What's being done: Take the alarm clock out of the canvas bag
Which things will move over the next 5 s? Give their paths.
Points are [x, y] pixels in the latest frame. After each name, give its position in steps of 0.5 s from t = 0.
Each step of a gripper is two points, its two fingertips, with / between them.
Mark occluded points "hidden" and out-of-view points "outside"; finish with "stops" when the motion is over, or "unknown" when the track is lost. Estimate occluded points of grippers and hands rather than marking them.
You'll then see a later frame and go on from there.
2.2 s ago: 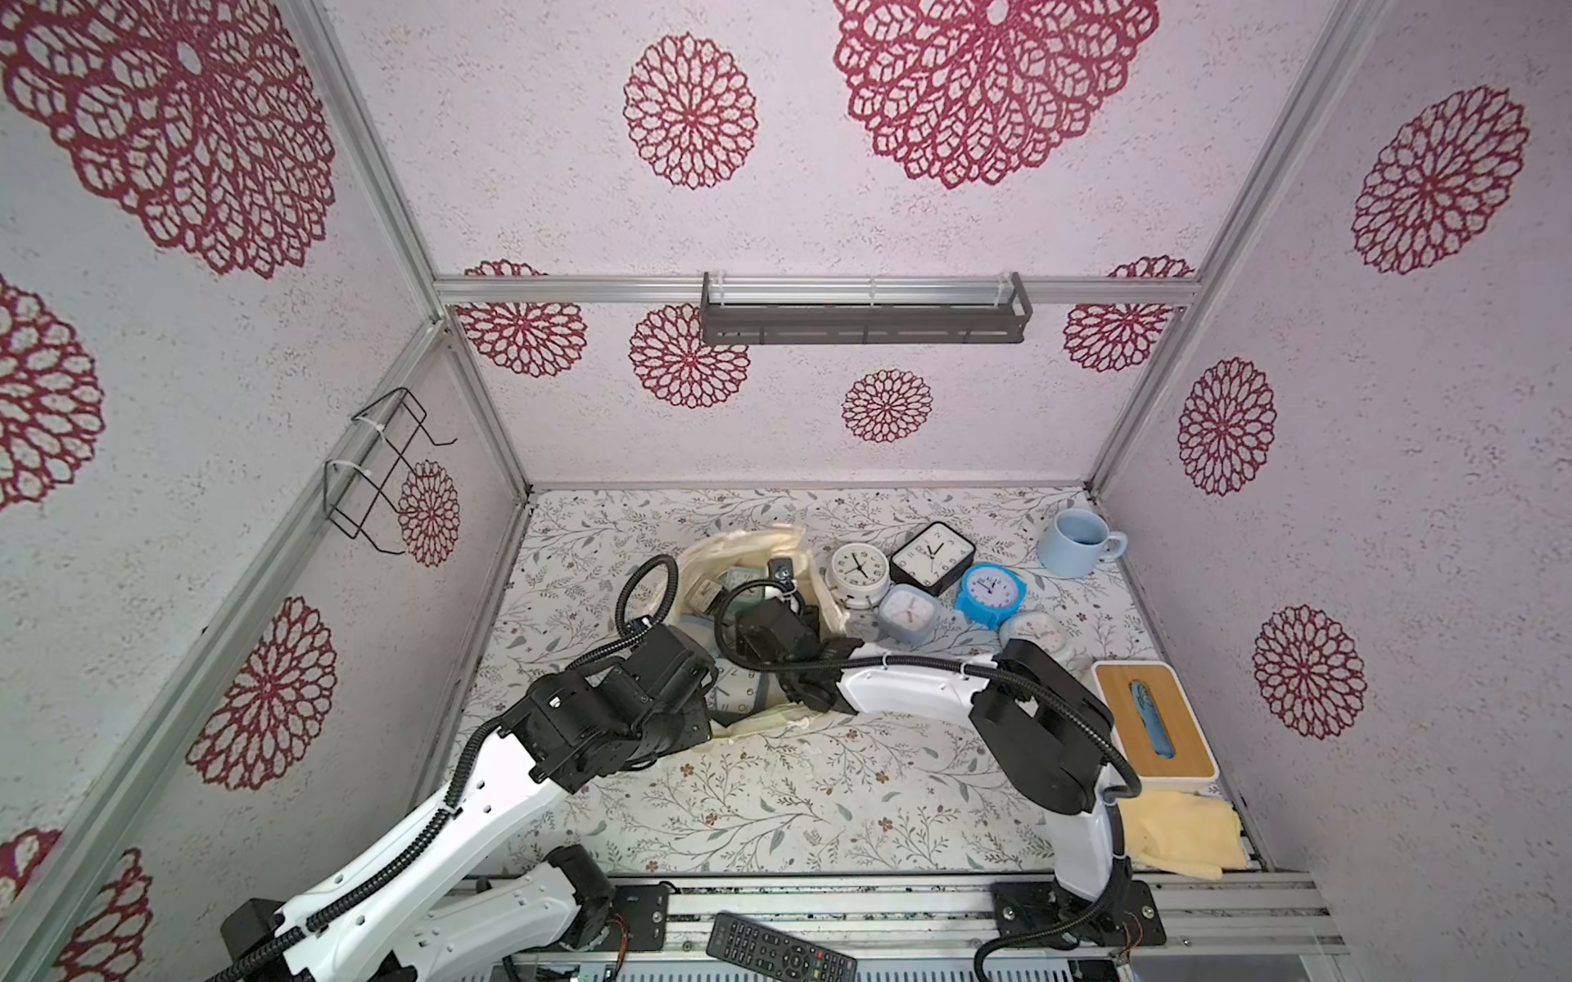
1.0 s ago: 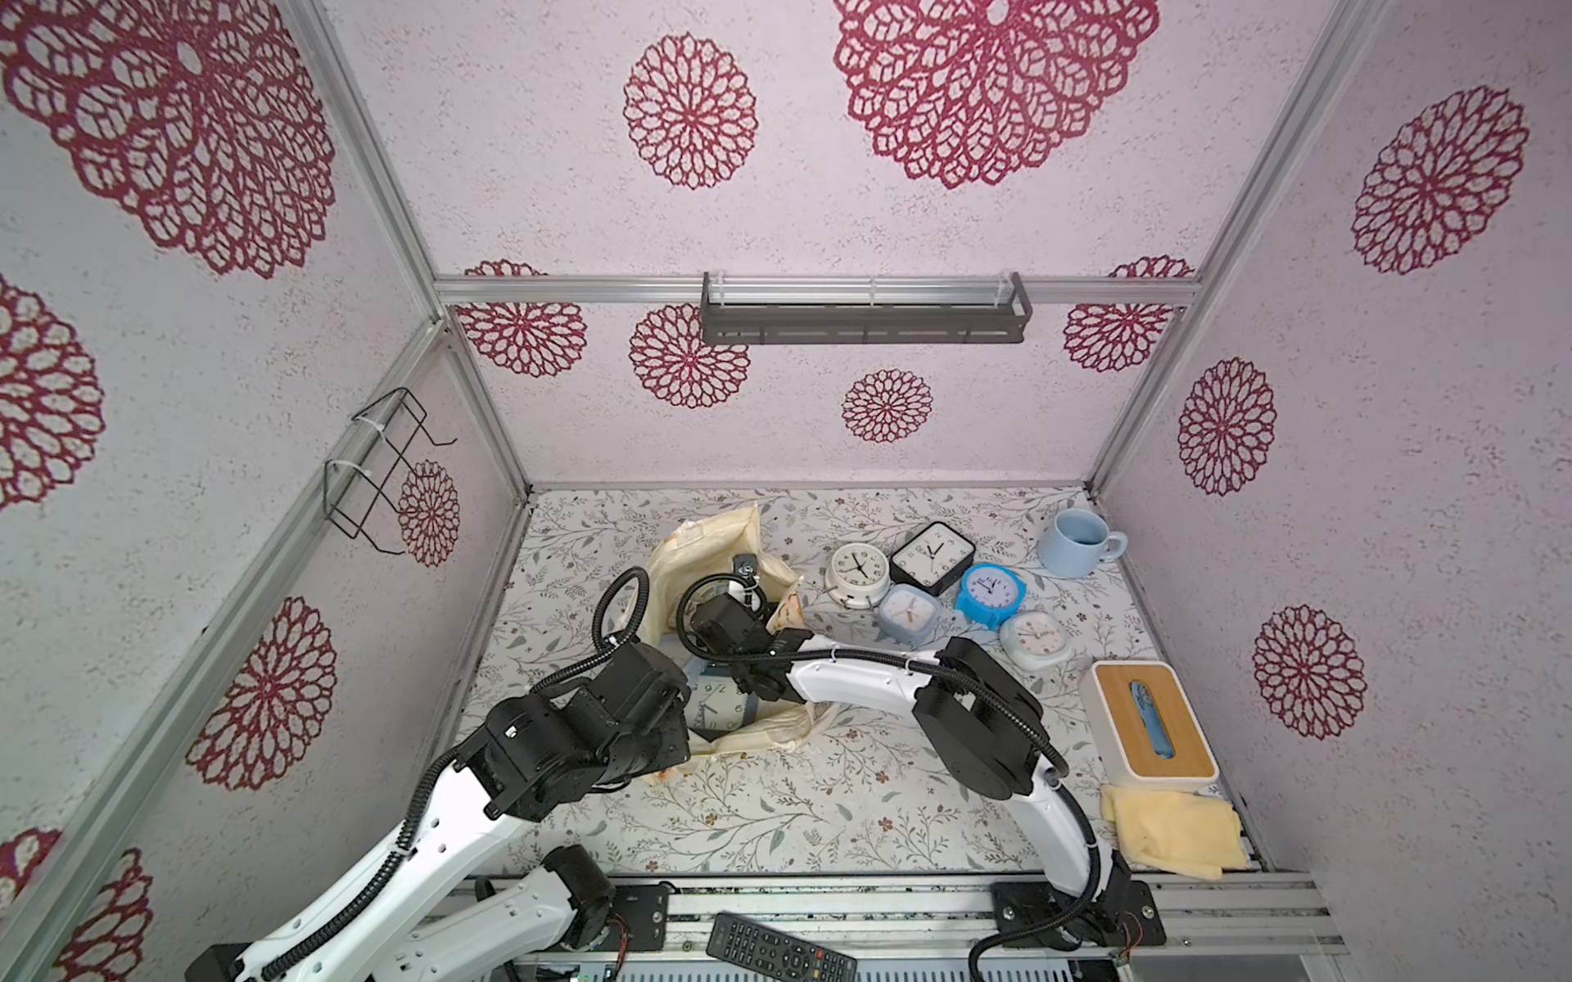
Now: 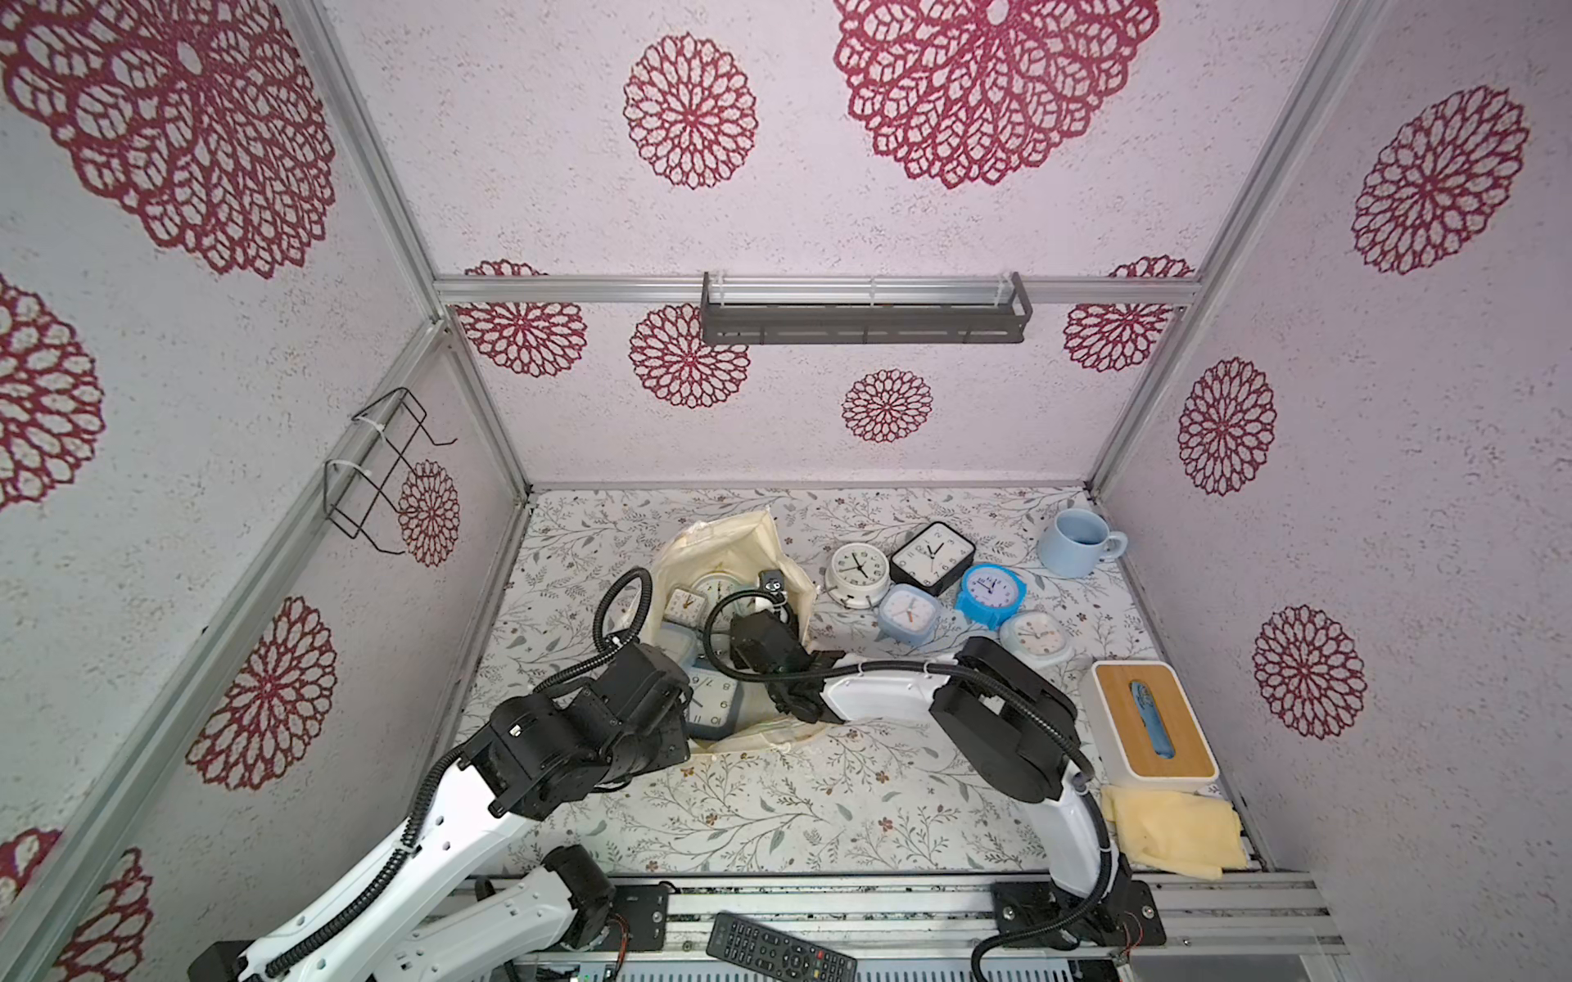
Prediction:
cream canvas bag: [732, 636] [734, 643] [778, 677] [764, 699] [714, 693] [680, 687] [679, 693] [675, 705] stops
mint green square alarm clock: [722, 599] [734, 601] [814, 600] [926, 585] hidden hidden hidden hidden hidden [963, 626] [963, 626]
light blue rounded alarm clock: [678, 648] [678, 648] [731, 670] [738, 671] [688, 682] [653, 690] [653, 690] hidden hidden hidden [648, 692]
small white square alarm clock: [685, 606] [693, 606] [770, 636] [784, 643] [719, 648] [672, 651] [671, 651] hidden hidden hidden hidden
cream round twin-bell alarm clock: hidden hidden [823, 670] [818, 666] [756, 668] [711, 670] [699, 674] [680, 680] hidden hidden hidden
dark blue square alarm clock: [707, 702] [707, 702] [743, 726] [736, 734] [700, 740] [675, 744] stops
robot's left gripper: [670, 734]/[673, 734] [657, 741]/[659, 740] [663, 729]/[665, 728] [646, 727]/[648, 726] [587, 736]/[589, 735] [600, 726]/[602, 724] [626, 719]/[629, 718] [635, 720]/[638, 719] [644, 738]/[646, 737] [633, 756]/[635, 755] [615, 767]/[618, 766]
robot's right gripper: [736, 617]/[773, 615] [733, 624]/[768, 613] [789, 640]/[824, 625] [907, 606]/[949, 604] [959, 658]/[998, 673] [949, 657]/[987, 676] [944, 641]/[984, 662] [950, 628]/[983, 646] [940, 592]/[984, 617] [761, 638]/[790, 620] [670, 736]/[699, 718]

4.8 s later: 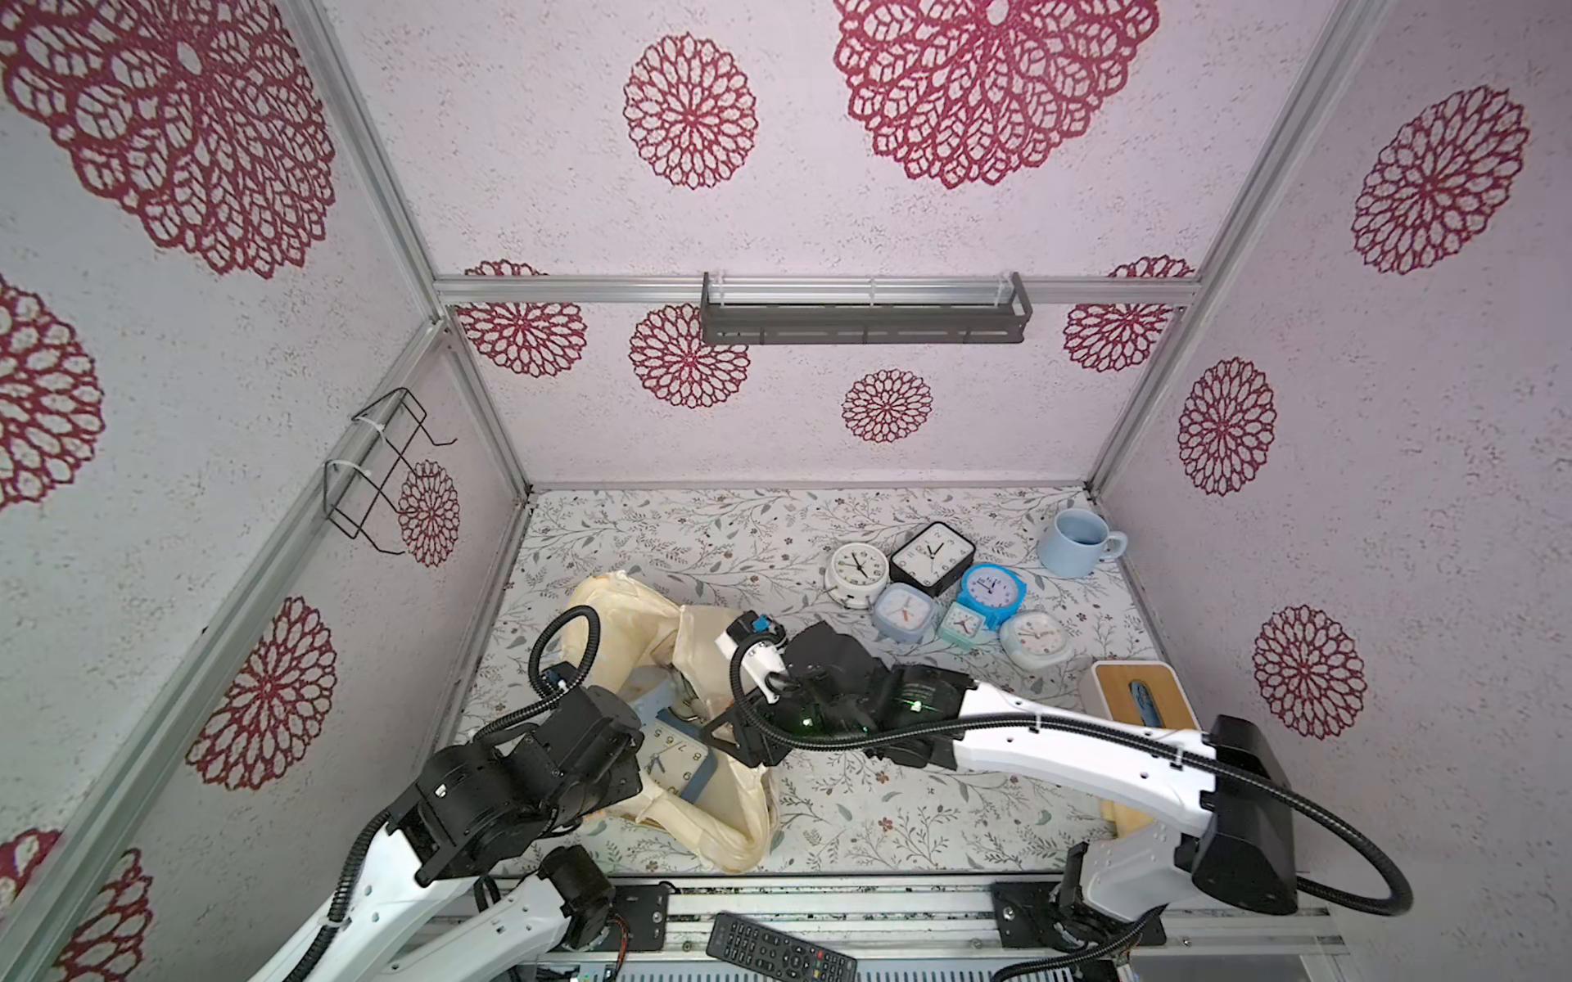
cream canvas bag: [671, 717] [681, 706] [700, 694] [724, 680] [742, 670] stops
light blue rounded alarm clock: [648, 692] [648, 692] [664, 685] [691, 672] [710, 663] [710, 663] [710, 663] [713, 666] [716, 667] [722, 664] [727, 660]
small white square alarm clock: hidden [673, 646] [688, 639] [713, 627] [732, 619] [732, 619] [732, 619] [732, 618] [730, 617] hidden hidden
cream round twin-bell alarm clock: hidden [710, 660] [726, 652] [752, 639] [771, 628] [771, 628] [771, 628] [771, 628] [771, 628] hidden hidden
dark blue square alarm clock: [678, 751] [681, 751] [695, 744] [715, 731] [730, 722] stops
robot's left gripper: [622, 762]/[624, 761] [622, 769]/[624, 768] [654, 751]/[656, 750] [673, 753]/[676, 752] [672, 752]/[675, 751] [675, 750]/[678, 750] [682, 753]/[684, 753] [683, 759]/[685, 759] [683, 759]/[685, 759] [681, 759]/[683, 758] [665, 756]/[667, 755]
robot's right gripper: [701, 737]/[726, 717] [682, 712]/[722, 703] [821, 657]/[862, 663] [859, 630]/[907, 636] [725, 643]/[776, 635] [717, 660]/[759, 681] [721, 657]/[752, 688] [718, 641]/[746, 673] [706, 634]/[731, 661] [706, 640]/[721, 656] [721, 639]/[742, 648]

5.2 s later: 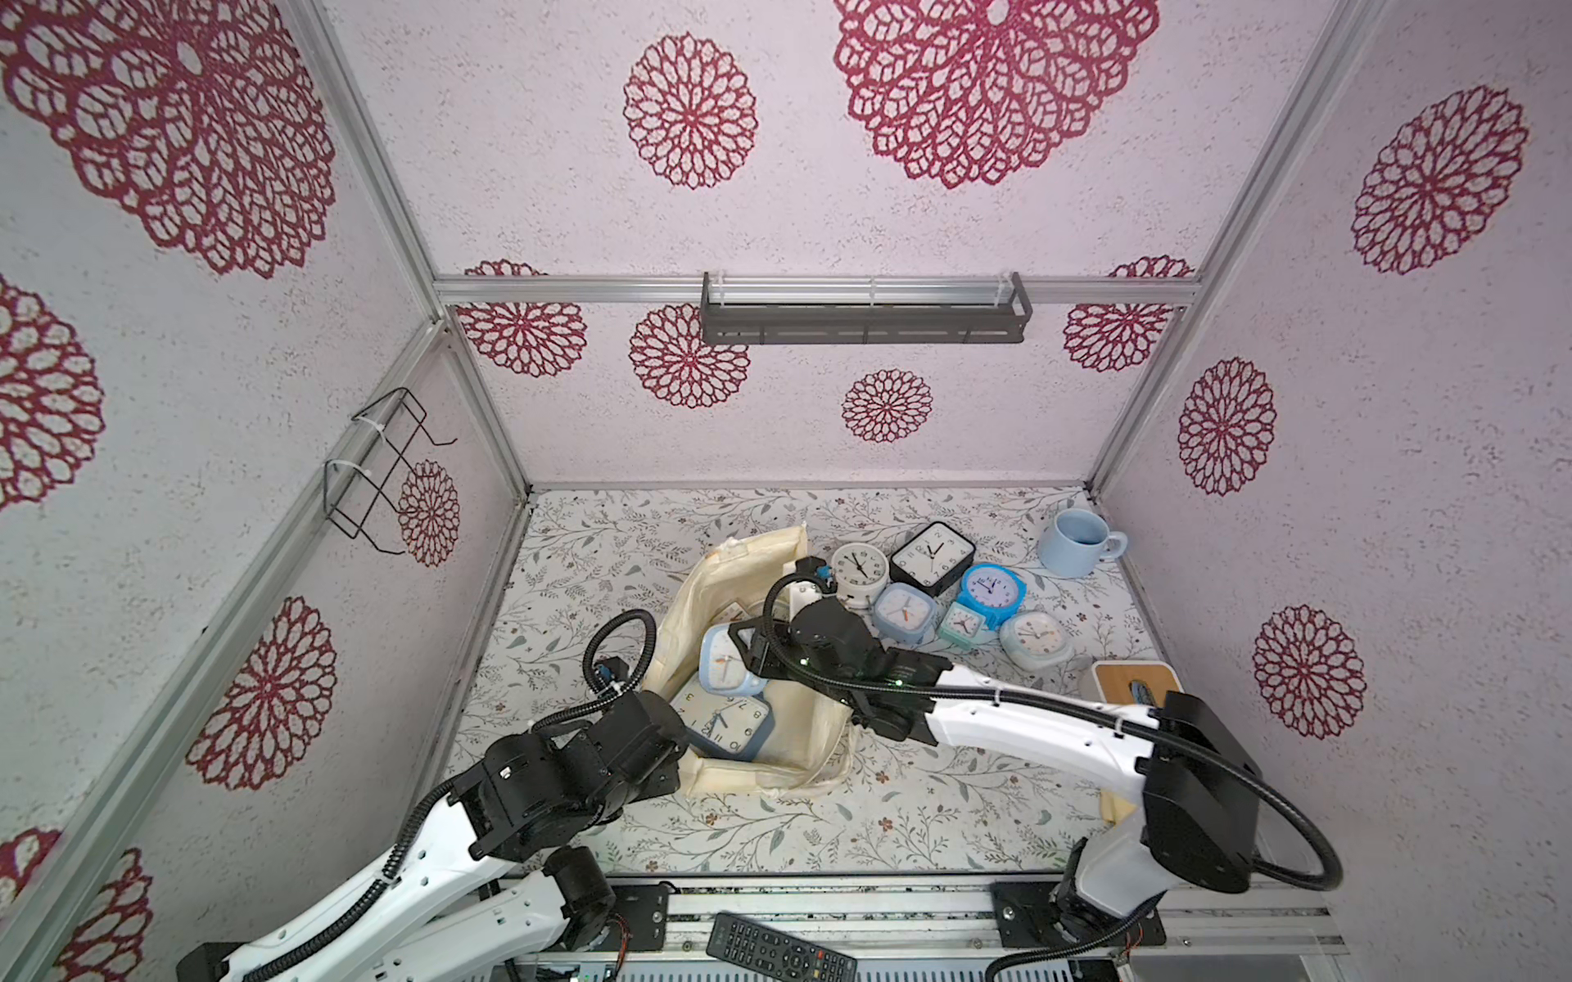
light blue rounded alarm clock: [730, 658] [885, 647] [976, 683] [987, 703] [982, 686] [982, 680] [985, 678] [987, 675] hidden hidden hidden
robot's left gripper: [660, 754]/[662, 753] [659, 749]/[661, 749] [661, 745]/[664, 744] [669, 740]/[671, 740] [674, 736]/[676, 736] [676, 739]/[679, 738] [677, 739]/[679, 739] [682, 733]/[684, 733] stops
robot's right gripper: [732, 629]/[754, 632] [889, 575]/[913, 577] [992, 666]/[1011, 684] [1009, 679]/[1021, 701] [1000, 661]/[1017, 693] [1002, 644]/[1025, 684] [892, 591]/[921, 598] [737, 667]/[777, 672] [712, 640]/[748, 661] [719, 618]/[748, 642] [726, 620]/[746, 639]

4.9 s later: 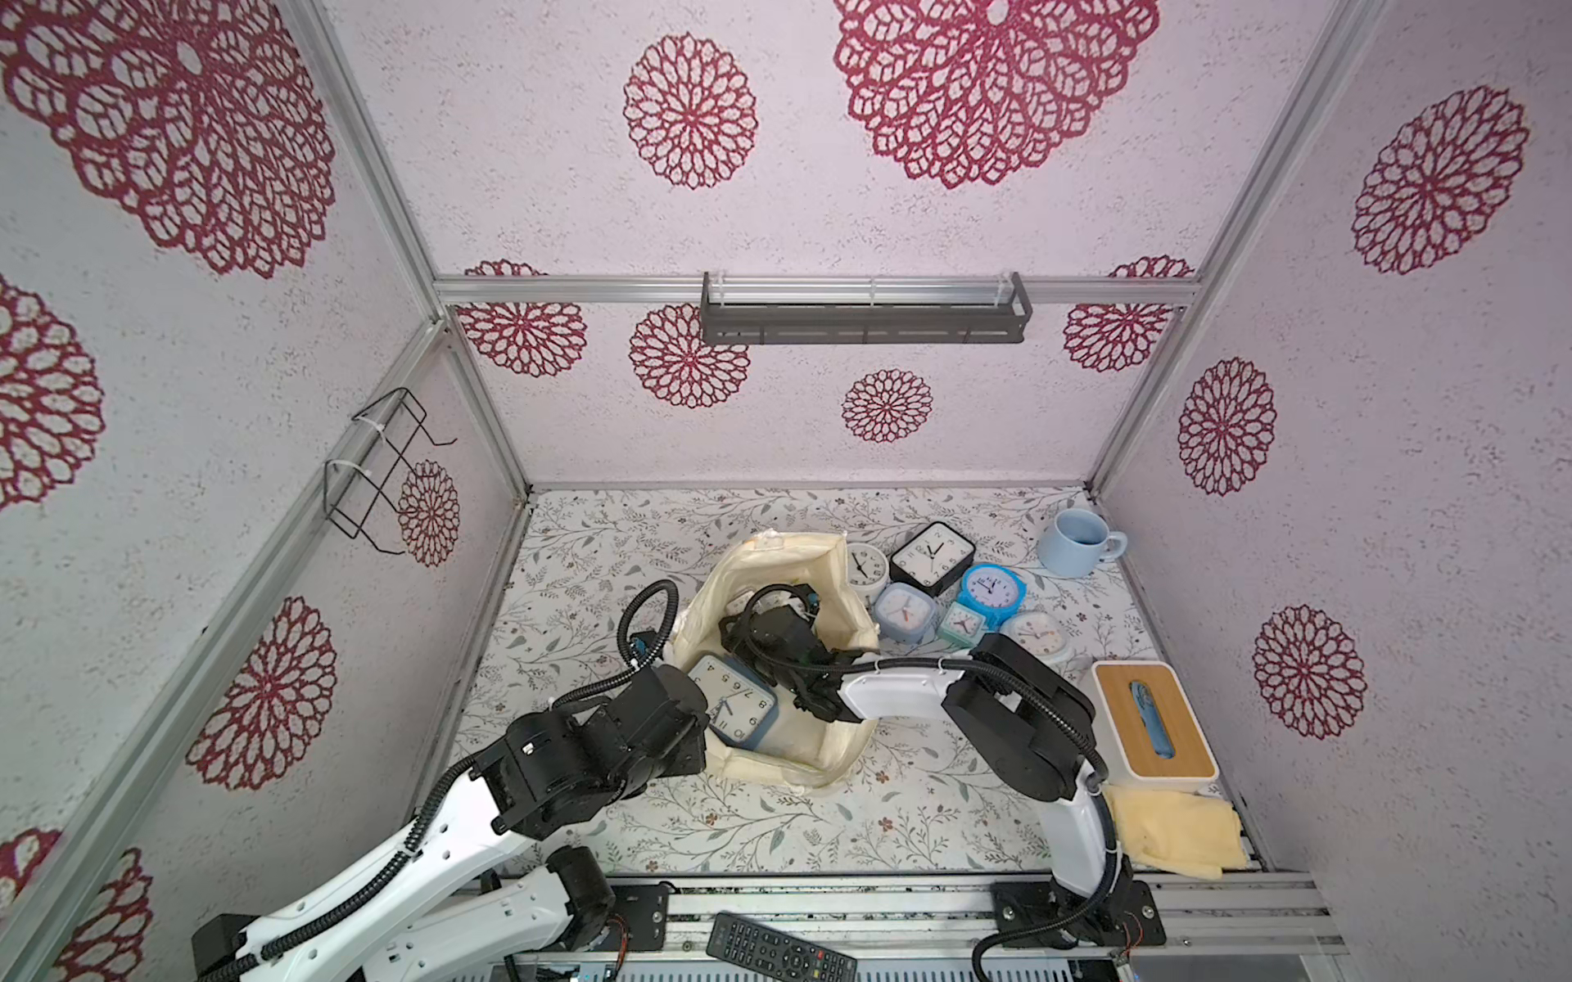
cream canvas bag: [771, 663] [783, 666] [789, 660] [787, 659] [746, 660] [676, 669] [654, 686] [658, 691] [661, 690] [675, 688] [686, 687]
small white square alarm clock: hidden hidden hidden hidden hidden [778, 590] [899, 619] [924, 655] stops
dark blue square alarm clock: [732, 700] [733, 694] [736, 689] [734, 687] [708, 699] [658, 719] hidden hidden hidden hidden hidden
robot's left gripper: [690, 728]/[692, 728] [687, 730]/[689, 730] [692, 713]/[695, 712] [686, 719]/[689, 718] [669, 716]/[672, 716] [602, 724]/[604, 723] [624, 717]/[627, 716] [647, 715]/[650, 714] [650, 714]/[652, 713] [669, 714]/[672, 713] [695, 719]/[698, 719]
robot's right gripper: [723, 621]/[744, 640] [735, 608]/[757, 631] [755, 586]/[771, 609] [758, 594]/[768, 607] [747, 605]/[759, 614] [762, 614]/[775, 613] [911, 624]/[925, 632] [911, 666]/[927, 677] [908, 655]/[937, 679] [914, 619]/[947, 641] [771, 618]/[811, 594]

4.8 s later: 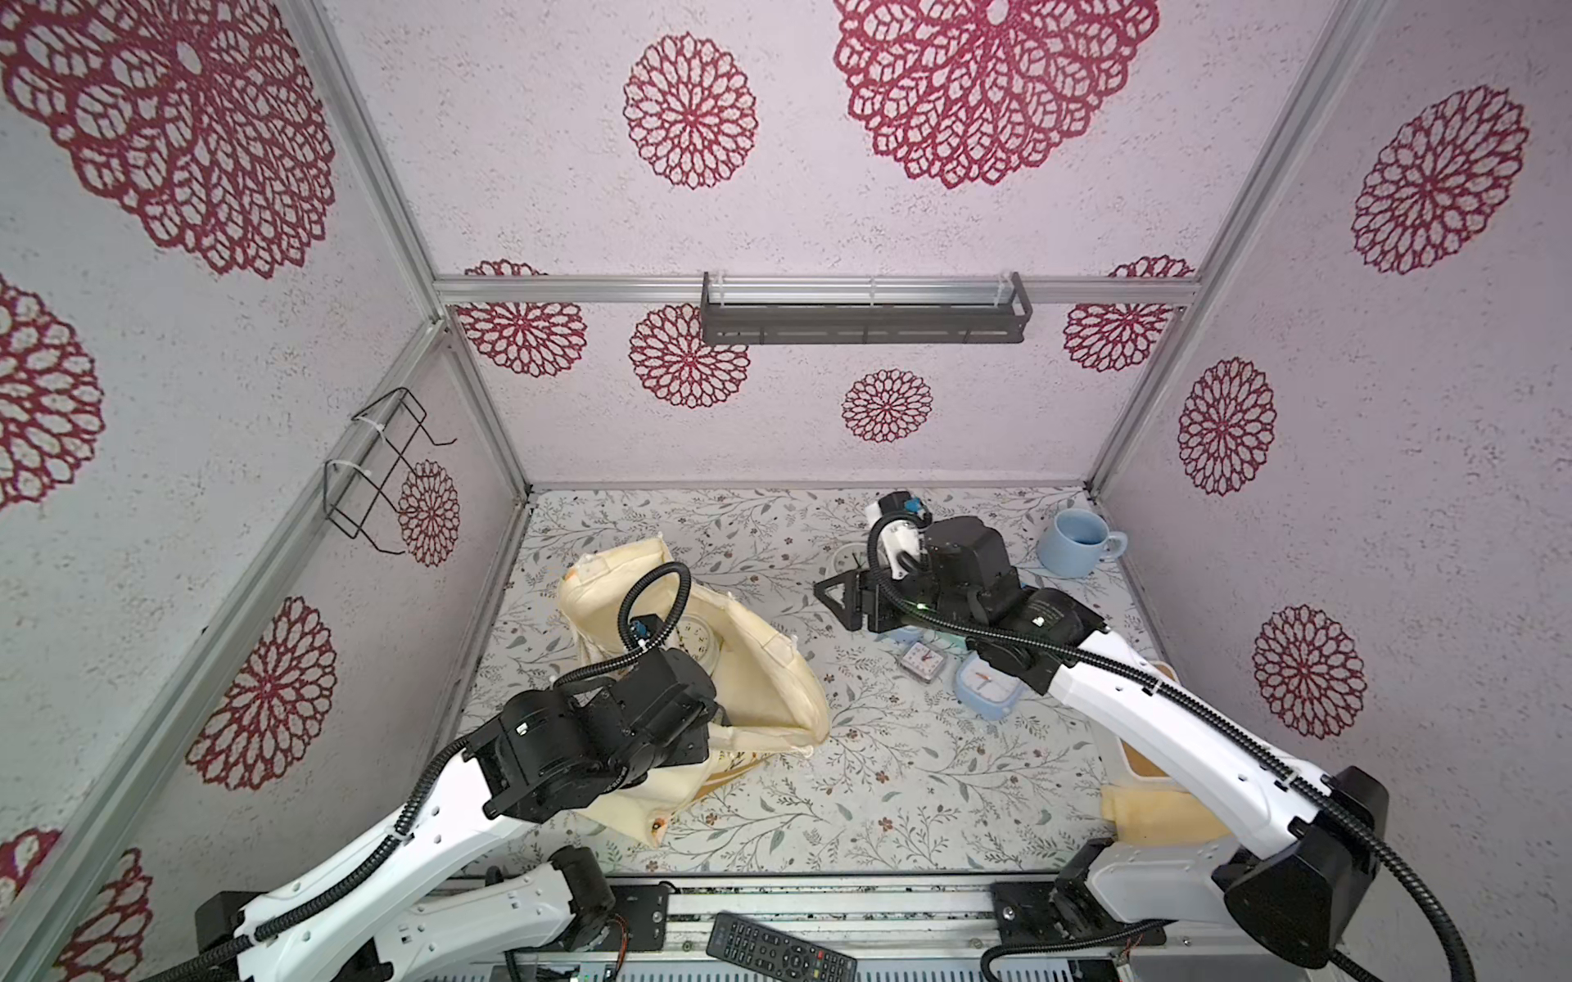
cream canvas bag: [683, 687] [690, 687] [764, 646] [744, 669] [730, 683] [730, 684] [737, 680] stops
cream round twin-bell alarm clock: [688, 648] [695, 646] [757, 621] [752, 626] [747, 628] [746, 627] [749, 624] stops
robot's left gripper: [691, 718]/[693, 718] [695, 723]/[697, 722] [665, 717]/[668, 717] [636, 740]/[639, 739] [629, 767]/[631, 766] stops
robot's right gripper: [816, 590]/[857, 582] [761, 629]/[781, 615] [874, 640]/[877, 640] [858, 679]/[878, 682] [802, 638]/[837, 628] [688, 685]/[727, 677] [724, 650]/[761, 677] [726, 659]/[753, 693] [725, 646]/[747, 673] [711, 635]/[736, 651] [718, 617]/[749, 637]

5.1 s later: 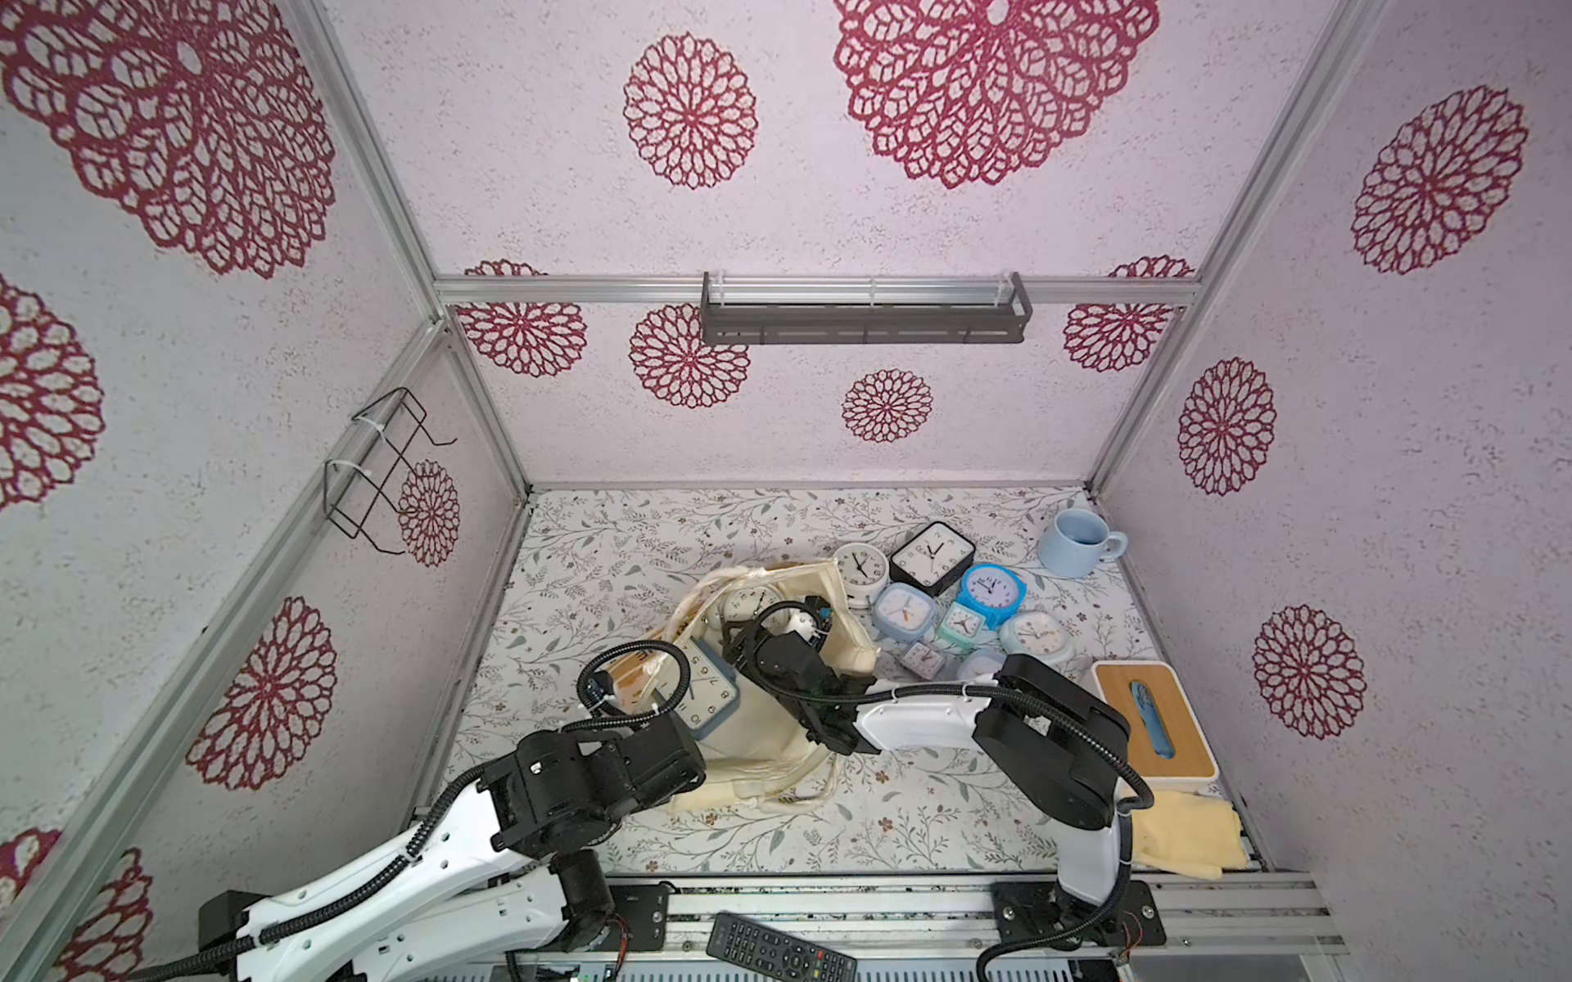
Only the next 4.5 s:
cream canvas bag: [744, 685] [744, 685] [742, 680] [731, 672] [724, 670] [715, 668] stops
robot's right gripper: [726, 624]/[758, 649] [728, 630]/[758, 674] [730, 614]/[750, 660] [725, 605]/[744, 642] [711, 610]/[740, 634] [697, 592]/[728, 610] [695, 594]/[731, 616] [692, 625]/[726, 663] [700, 625]/[721, 658] [704, 635]/[715, 655]

